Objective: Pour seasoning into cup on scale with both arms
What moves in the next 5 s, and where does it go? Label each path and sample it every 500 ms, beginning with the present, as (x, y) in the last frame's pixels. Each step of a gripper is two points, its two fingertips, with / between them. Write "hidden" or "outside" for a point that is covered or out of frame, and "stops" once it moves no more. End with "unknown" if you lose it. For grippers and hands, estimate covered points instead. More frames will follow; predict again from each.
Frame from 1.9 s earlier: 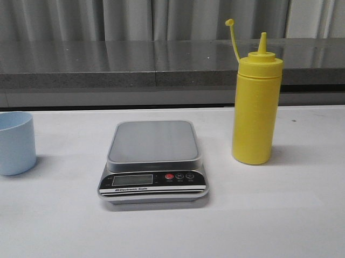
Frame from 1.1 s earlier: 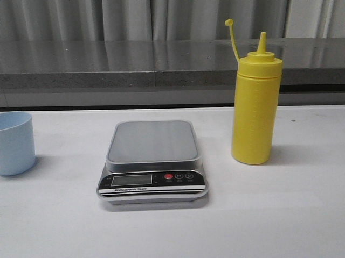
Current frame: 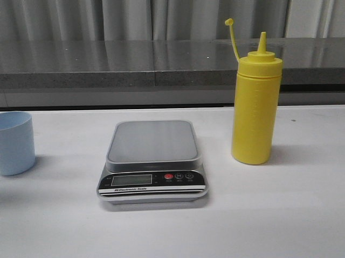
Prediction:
light blue cup: (11, 143) (11, 143) (11, 143) (12, 142) (49, 92) (115, 78) (138, 104) (148, 115) stops
robot's left gripper: outside outside outside outside (4, 75)/(6, 75) (99, 63)/(101, 63) (132, 96)/(133, 96) (134, 99)/(135, 99) (134, 99)/(135, 99) (127, 99)/(143, 99) (118, 82)/(150, 81)

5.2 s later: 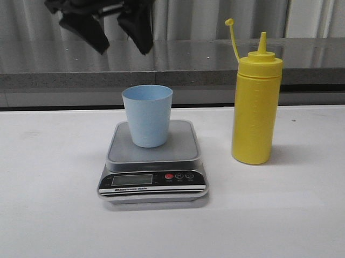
robot's left gripper: (109, 43)/(143, 41) outside outside outside stops
robot's right gripper: outside outside outside outside outside outside outside outside outside (327, 83)/outside (314, 84)/outside

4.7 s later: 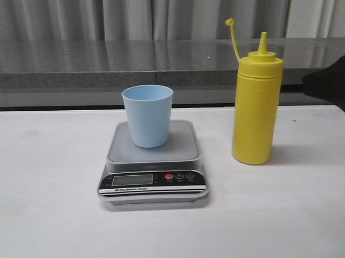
yellow squeeze bottle: (256, 106) (256, 106) (256, 106) (256, 106) (256, 106) (256, 106) (243, 98) (231, 90) (223, 81) (222, 71) (225, 60)
robot's right gripper: (323, 86)/outside (300, 96)/(338, 89) (278, 136)/(312, 130) (261, 123)/(293, 116) (246, 108)/(276, 102) (241, 107)/(267, 102) (240, 107)/(266, 102) (225, 92)/(247, 77) (211, 93)/(225, 68) (221, 89)/(226, 59) (220, 78)/(217, 47)

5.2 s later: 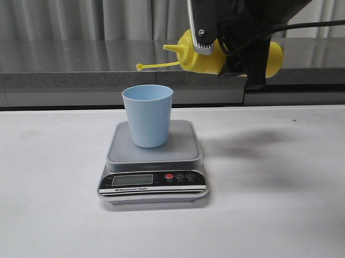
yellow squeeze bottle: (227, 55) (218, 63) (222, 60) (222, 62) (223, 58) (230, 46) (246, 33) (272, 75) (262, 87) (256, 97) (252, 106)
robot's right gripper: (225, 73)/(220, 42) (218, 81)/(207, 52) (222, 78)/(209, 50) (214, 79)/(217, 49) (204, 75)/(220, 51) (210, 49)/(231, 27) (230, 33)/(256, 22) (257, 75)/(285, 70) (245, 95)/(271, 89) (241, 97)/(266, 91) (237, 109)/(262, 103)

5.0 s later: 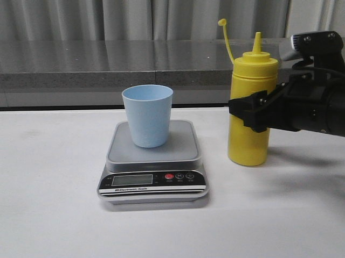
robot's right gripper: (237, 109)/(262, 103) (235, 109)/(259, 103) (235, 109)/(260, 104) (235, 123)/(263, 116) (242, 137)/(271, 130) (269, 113)/(303, 109) (329, 54)/outside outside outside stops

